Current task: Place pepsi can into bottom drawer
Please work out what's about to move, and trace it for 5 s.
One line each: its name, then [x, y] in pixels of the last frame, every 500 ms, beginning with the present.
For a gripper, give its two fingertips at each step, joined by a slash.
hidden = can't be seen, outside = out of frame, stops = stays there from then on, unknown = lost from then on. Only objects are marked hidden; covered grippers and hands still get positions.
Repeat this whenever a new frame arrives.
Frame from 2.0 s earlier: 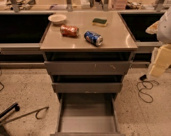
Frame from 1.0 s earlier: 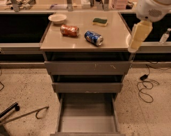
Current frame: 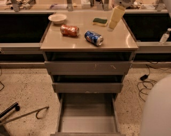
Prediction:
blue pepsi can: [94, 38] [94, 38] [94, 38] [94, 38] [94, 38] [94, 38] [94, 38] [93, 38] [92, 40] [94, 42] [105, 50]
robot gripper: [110, 30]/[113, 12] [109, 31]/[113, 13] [103, 36]/[107, 19] [96, 41]/[101, 27] [91, 45]/[97, 31] [90, 47]/[95, 33] [88, 48]/[94, 34] [88, 47]/[94, 35] [90, 45]/[94, 36] [94, 47]/[97, 38] [105, 56]/[108, 45]

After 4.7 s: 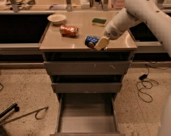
blue pepsi can: [96, 43] [110, 53] [109, 62] [102, 70] [90, 84] [88, 88] [87, 95] [87, 102] [90, 108] [90, 109] [90, 112]
robot gripper: [96, 49]/[99, 39] [110, 59]/[113, 48] [110, 68]/[113, 57] [102, 77]/[106, 65] [91, 91]/[94, 79] [89, 95]/[92, 84] [87, 101]/[91, 91] [87, 108]/[91, 98] [90, 114]/[93, 105] [89, 115]/[93, 107] [89, 117]/[93, 109]

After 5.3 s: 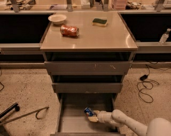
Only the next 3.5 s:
blue pepsi can: [91, 113] [91, 114] [91, 115] [89, 115] [89, 115] [89, 115] [88, 116] [87, 118]
robot gripper: [89, 119]/[93, 111] [90, 119]/[94, 112] [90, 120]/[94, 112] [88, 120]/[92, 113] [88, 120]/[92, 113] [87, 120]/[92, 114] [87, 121]/[92, 114] [86, 123]/[92, 112]

